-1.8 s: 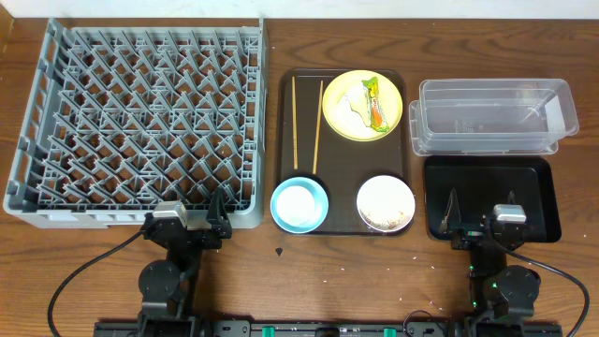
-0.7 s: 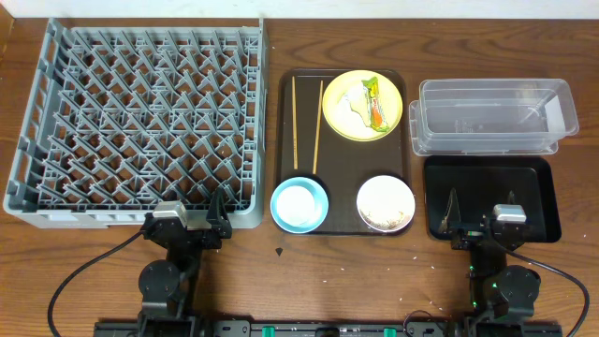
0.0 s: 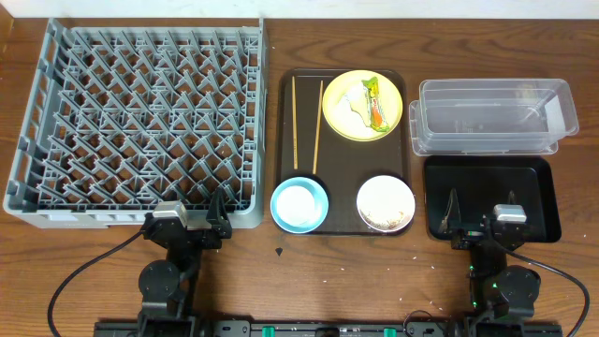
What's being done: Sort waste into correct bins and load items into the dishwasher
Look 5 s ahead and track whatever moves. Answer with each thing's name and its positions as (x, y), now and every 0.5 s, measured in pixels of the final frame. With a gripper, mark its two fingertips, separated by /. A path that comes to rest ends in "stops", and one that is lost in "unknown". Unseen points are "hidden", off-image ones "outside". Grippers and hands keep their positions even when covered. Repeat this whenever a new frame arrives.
green and orange snack wrapper: (375, 104) (375, 104) (375, 104) (375, 104) (375, 104) (375, 104) (377, 105) (437, 103) (460, 115) (468, 127) (468, 127)
robot's left gripper: (177, 194)/(218, 191) (190, 184)/(231, 190) (183, 165)/(228, 164) (193, 154)/(237, 152) (192, 144)/(237, 143) (193, 149)/(238, 148) stops
robot's right gripper: (455, 190)/(508, 193) (439, 190)/(491, 184) (436, 161)/(487, 149) (402, 111)/(435, 112) (341, 97)/(387, 88) (360, 93)/(388, 88) (379, 106)/(382, 106) (433, 80)/(433, 80) (472, 94)/(485, 107) (365, 80)/(392, 79) (338, 106)/(357, 100)

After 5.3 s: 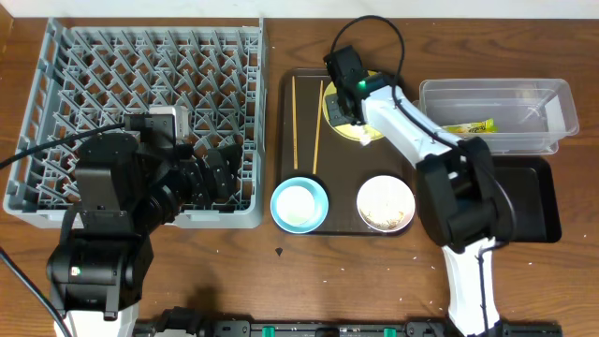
crumpled white napkin: (358, 120) (453, 108) (453, 113) (454, 122) stops
pinkish white bowl: (386, 203) (386, 203) (386, 203) (386, 203) (386, 203) (386, 203) (386, 203) (386, 203) (405, 197) (449, 183) (471, 176)
rice and food scraps: (386, 207) (386, 207) (386, 207) (386, 207) (386, 207) (386, 207) (386, 207) (386, 207) (406, 202) (451, 192) (475, 193)
robot's left gripper: (193, 149)/(238, 148) (193, 149)/(238, 148) (193, 149)/(238, 148) (193, 149)/(238, 148) (193, 149)/(238, 148) (196, 164)/(239, 162) (185, 178)/(230, 172) (185, 183)/(230, 176) stops
robot's right gripper: (350, 108)/(350, 108) (458, 78)/(458, 78) (458, 87)/(471, 97) (422, 85)/(460, 95) (414, 107)/(440, 112) (350, 176)/(375, 172) (351, 216)/(369, 211) (363, 214)/(363, 214) (376, 192)/(376, 192) (429, 166)/(429, 166) (475, 161)/(475, 161)

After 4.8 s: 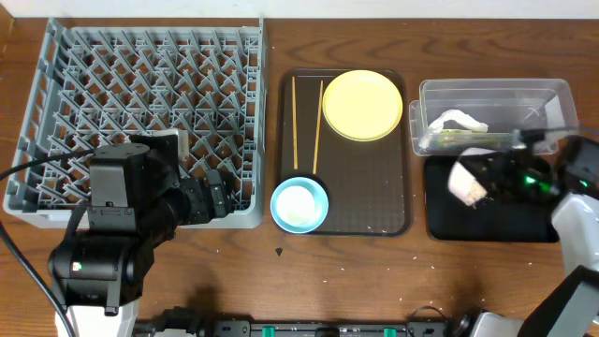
pinkish white bowl: (471, 176) (472, 177) (474, 177) (475, 176) (473, 168) (470, 166) (467, 168) (433, 163) (399, 165) (377, 171) (367, 172)
rice and food scraps: (475, 190) (476, 197) (477, 204) (478, 209) (480, 206) stops
robot's right gripper: (463, 160)/(463, 160) (471, 162)/(471, 162) (471, 167)/(471, 167) (473, 167)/(473, 167) (470, 156)/(470, 156) (468, 158)/(468, 158) (467, 161)/(467, 161) (442, 153)/(442, 153) (351, 186)/(351, 186) (348, 195)/(378, 183) (336, 151)/(359, 143)

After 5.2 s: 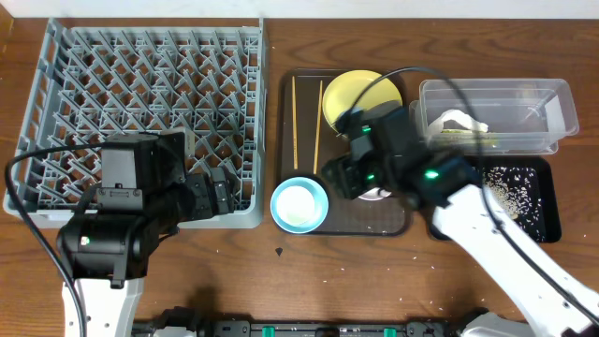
white cup: (297, 204) (305, 194) (313, 179) (321, 149) (301, 167) (293, 165) (278, 159) (248, 166) (211, 178) (175, 190) (166, 193)
robot's left gripper: (190, 188)/(234, 181) (190, 188)/(234, 180) (201, 155)/(240, 147) (247, 150)/(260, 154) (277, 169)/(286, 178) (282, 171)/(289, 179) (268, 166)/(284, 172) (178, 196)/(210, 184) (146, 188)/(178, 174) (140, 197)/(179, 172) (148, 193)/(175, 178)
robot's right gripper: (322, 174)/(343, 164) (308, 203)/(312, 201) (336, 161)/(336, 161) (338, 133)/(338, 133) (308, 150)/(308, 150) (303, 147)/(303, 146) (309, 150)/(318, 118) (329, 155)/(355, 141) (317, 167)/(345, 148) stops

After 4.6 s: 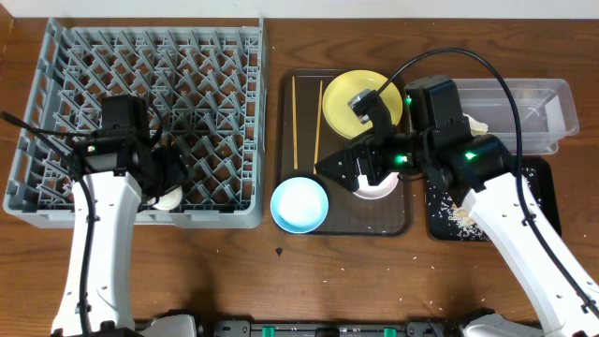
white cup: (166, 193) (166, 194) (168, 194) (175, 194) (180, 193) (179, 191) (176, 189) (176, 189) hidden hidden (176, 189)
wooden chopstick: (295, 123) (295, 123) (295, 123) (295, 123) (295, 123) (295, 123) (295, 123) (295, 123) (279, 112) (263, 102) (234, 96)
robot's left gripper: (144, 198)/(183, 174) (135, 201)/(175, 178) (148, 198)/(181, 181) (151, 203)/(186, 186) (146, 207)/(186, 189) (206, 137)/(243, 130) (287, 136)/(313, 137) (285, 141)/(303, 142) (300, 140)/(303, 140) (292, 123)/(294, 123) (226, 107)/(228, 106)
robot's right gripper: (317, 167)/(345, 148) (318, 166)/(347, 146) (319, 166)/(348, 146) (319, 165)/(348, 146) (319, 165)/(348, 146) (338, 148)/(378, 142) (386, 152)/(433, 163) (413, 150)/(460, 165) stops

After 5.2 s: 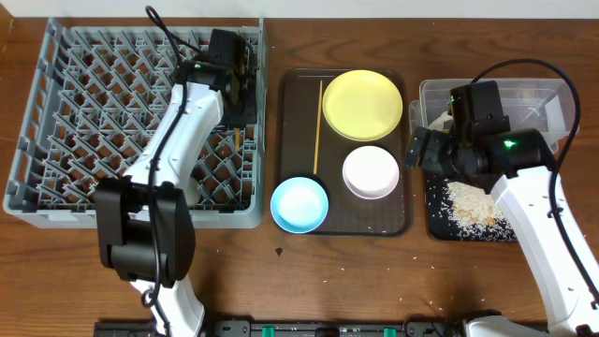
wooden chopstick: (238, 103) (243, 122) stops
wooden chopstick: (318, 127) (318, 127) (318, 127) (319, 127) (328, 127) (327, 127) (319, 126) (304, 124) (287, 119) (269, 113) (255, 109)
robot's left gripper: (235, 118)/(237, 118) (242, 131)/(249, 131) (276, 111)/(285, 112) (304, 144)/(315, 146) (303, 149)/(314, 150) (322, 136)/(336, 134) (320, 152)/(333, 151) (297, 147)/(299, 147) (287, 107)/(289, 107) (244, 116)/(246, 116) (249, 129)/(254, 129)

